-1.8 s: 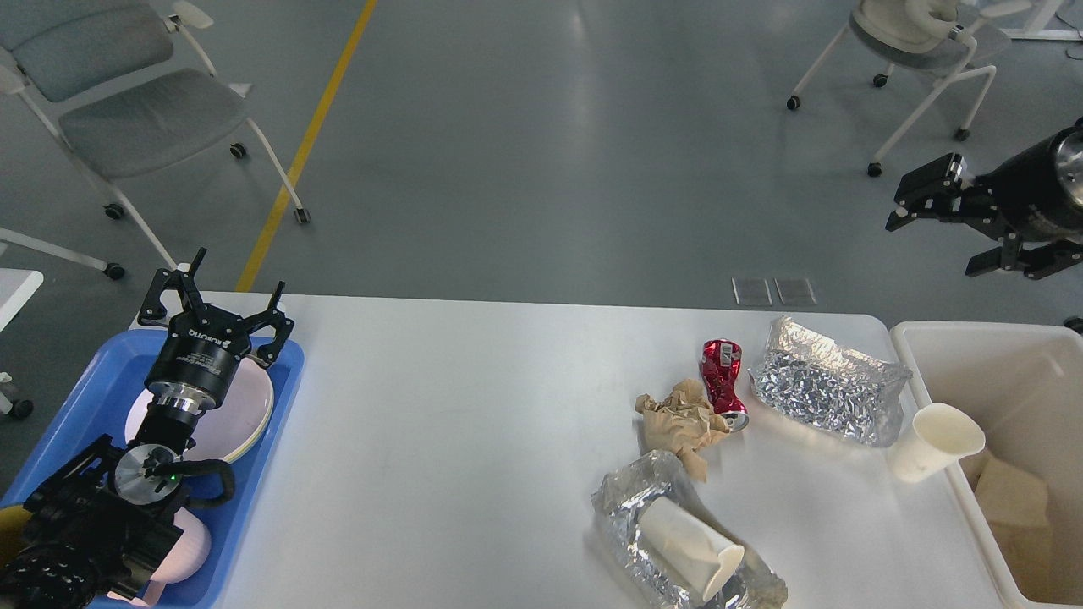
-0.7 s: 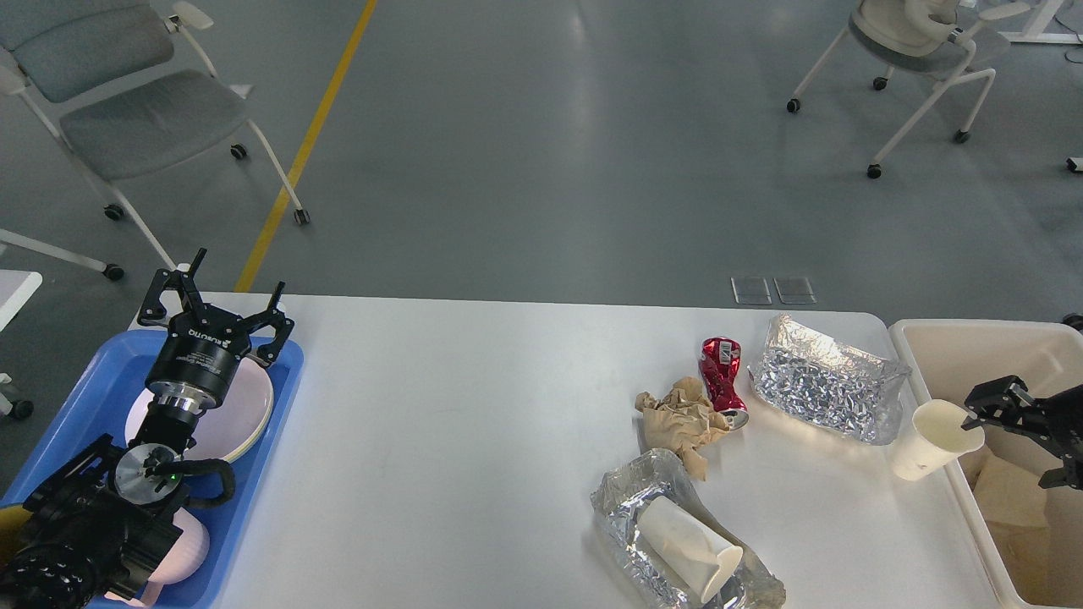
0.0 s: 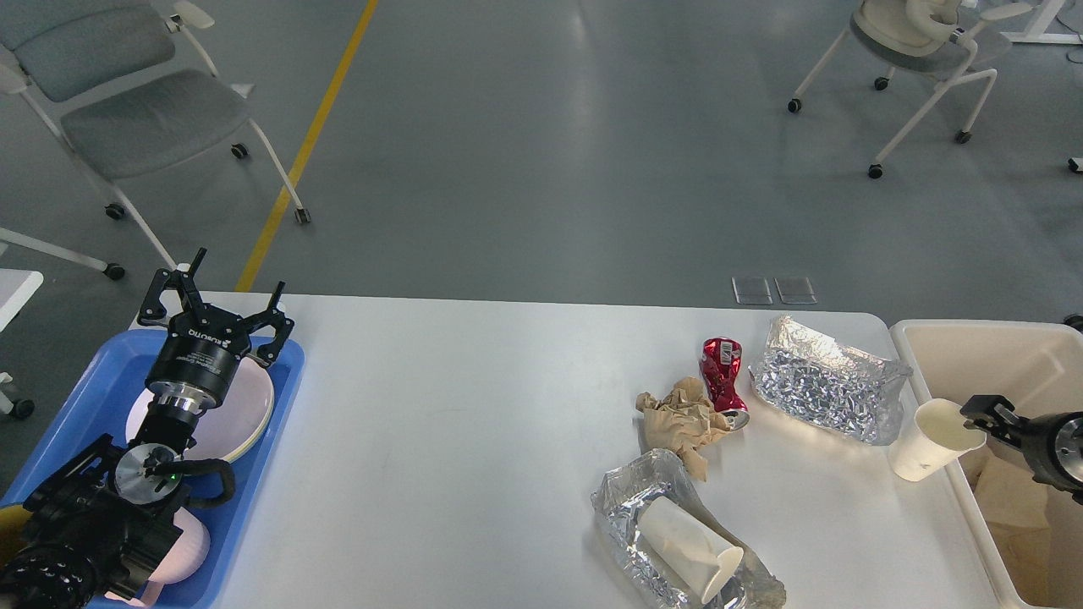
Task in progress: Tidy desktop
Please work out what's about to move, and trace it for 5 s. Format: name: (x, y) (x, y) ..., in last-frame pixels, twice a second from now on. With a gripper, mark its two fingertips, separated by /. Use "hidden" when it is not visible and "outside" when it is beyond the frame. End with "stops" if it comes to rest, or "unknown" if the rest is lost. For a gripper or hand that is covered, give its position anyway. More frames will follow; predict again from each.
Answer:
white paper cup: (936, 442) (933, 438) (960, 400) (963, 270) (1012, 266) hidden hidden hidden hidden hidden hidden
robot's right gripper: (976, 429)/(1023, 464) (980, 451)/(980, 451) (994, 426)/(994, 426) (993, 253)/(993, 253) (1071, 244)/(1071, 244) outside (989, 311)/(1052, 356) (781, 253)/(856, 279) (806, 306)/(880, 333) (875, 381)/(943, 407) (849, 397)/(909, 431)

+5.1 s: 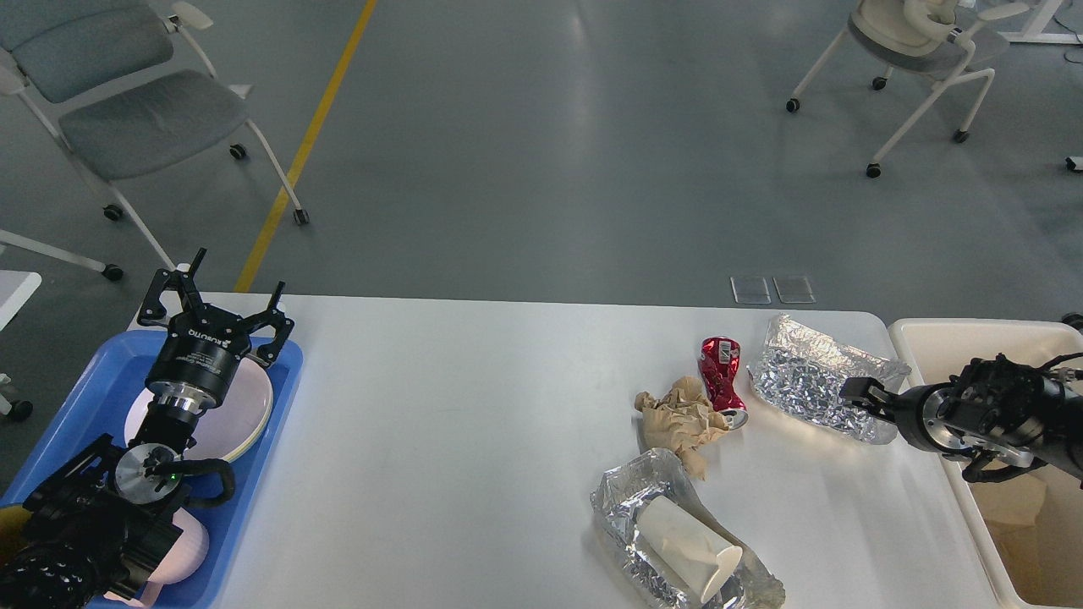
crumpled foil tray: (828, 382) (828, 381) (816, 374) (839, 310) (872, 175) (968, 201) (1008, 412) (1004, 456) (992, 453) stops
robot's right gripper: (849, 405)/(909, 438) (880, 441)/(881, 442) (873, 433)/(873, 433) (900, 383)/(900, 383) (906, 193)/(906, 193) (1063, 296)/(1063, 296) outside (962, 282)/(1005, 339) (652, 185)/(728, 212) (671, 262)/(741, 283) (743, 356)/(809, 362)

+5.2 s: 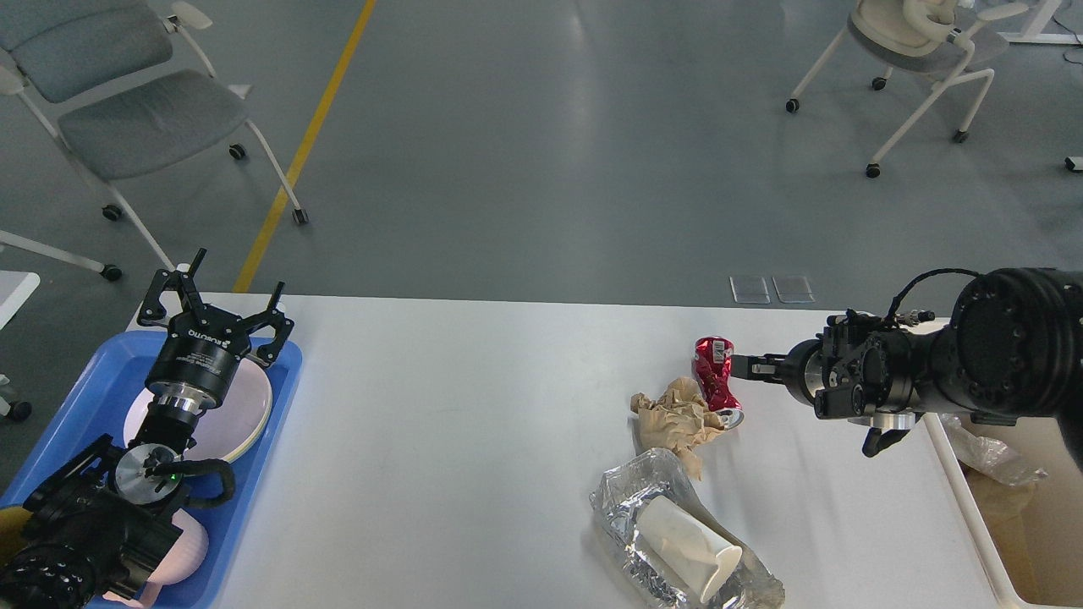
crushed red can: (719, 382) (719, 382) (719, 382) (725, 376) (734, 328) (791, 166) (1020, 261) (1029, 545) (1010, 567) stops
robot's right gripper: (748, 378)/(814, 380) (723, 390)/(787, 391) (710, 400)/(760, 400) (721, 402)/(756, 403) (732, 363)/(762, 365) (774, 169)/(809, 180) (1040, 311)/(1077, 333) (1079, 477)/outside (911, 294)/(977, 331) (661, 320)/(743, 324) (685, 409)/(751, 428)

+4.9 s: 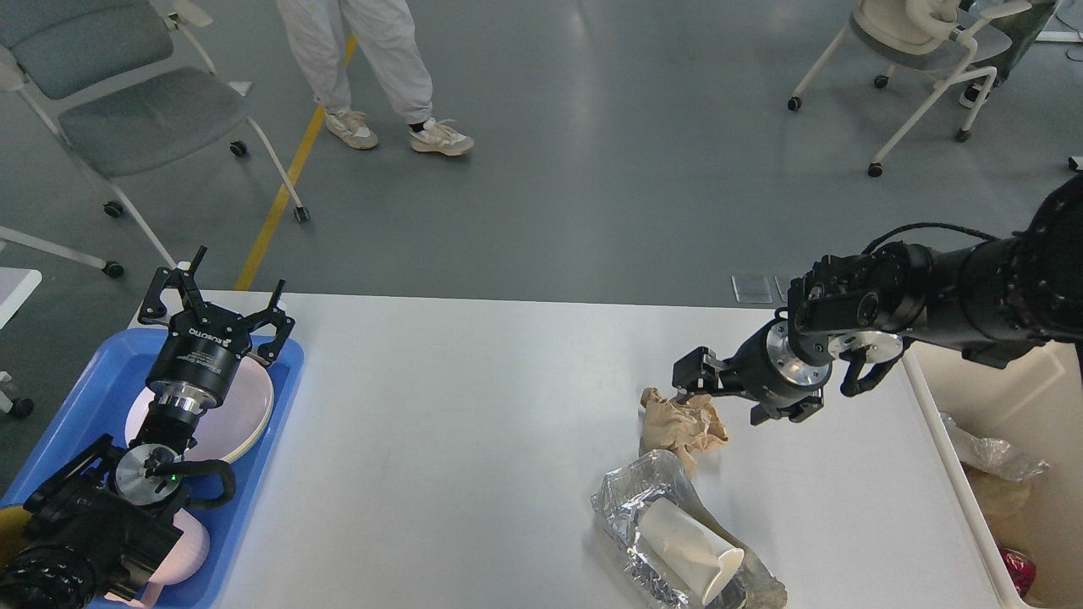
crumpled brown paper: (682, 423) (682, 423) (676, 424) (659, 402) (697, 295) (845, 229) (1063, 461) hidden hidden hidden hidden
robot's right gripper: (683, 404)/(749, 422) (658, 409)/(720, 432) (666, 423)/(691, 433) (660, 413)/(660, 413) (693, 253)/(693, 253) (895, 233)/(895, 233) (1053, 419)/outside (984, 395)/(1039, 450) (859, 314)/(930, 356) (824, 426)/(899, 473) (771, 575)/outside

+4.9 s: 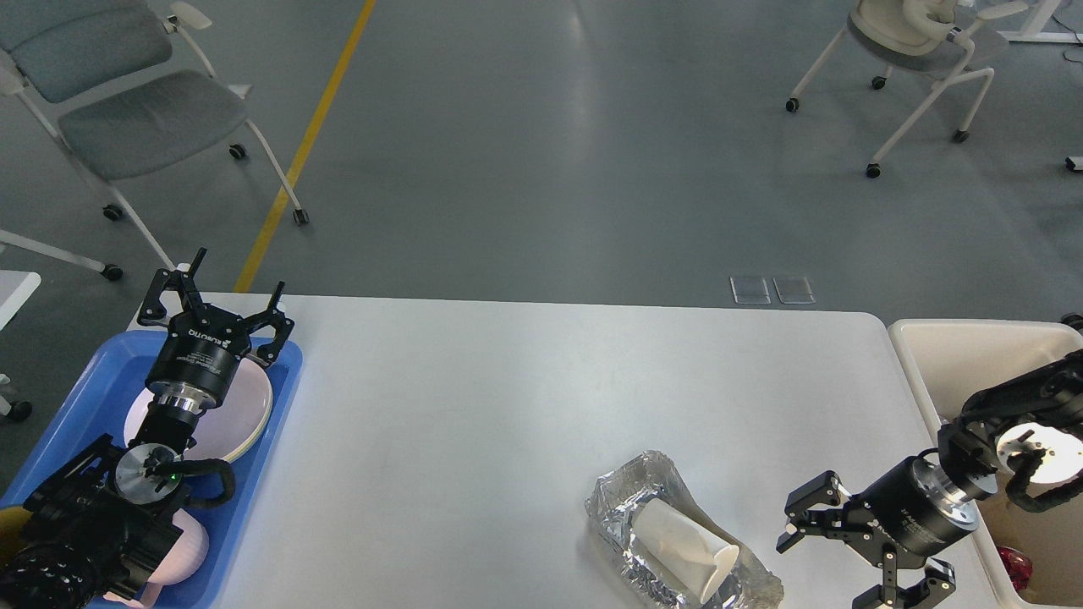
open foil tray: (680, 541) (680, 541) (680, 541) (654, 526) (655, 483) (698, 259) (797, 157) (1052, 354) (1039, 522) (1042, 537) (1042, 543)
white paper cup: (685, 546) (685, 546) (680, 545) (639, 517) (658, 467) (721, 267) (810, 186) (1062, 385) (1043, 546) (1048, 562) (1049, 568)
robot's right gripper: (777, 557)/outside (733, 596)/outside (715, 573)/outside (728, 546)/(728, 546) (736, 517)/(736, 517) (772, 310)/(772, 310) (929, 221)/(929, 221) outside outside (1034, 155)/(1031, 228) (813, 122)/(775, 186)

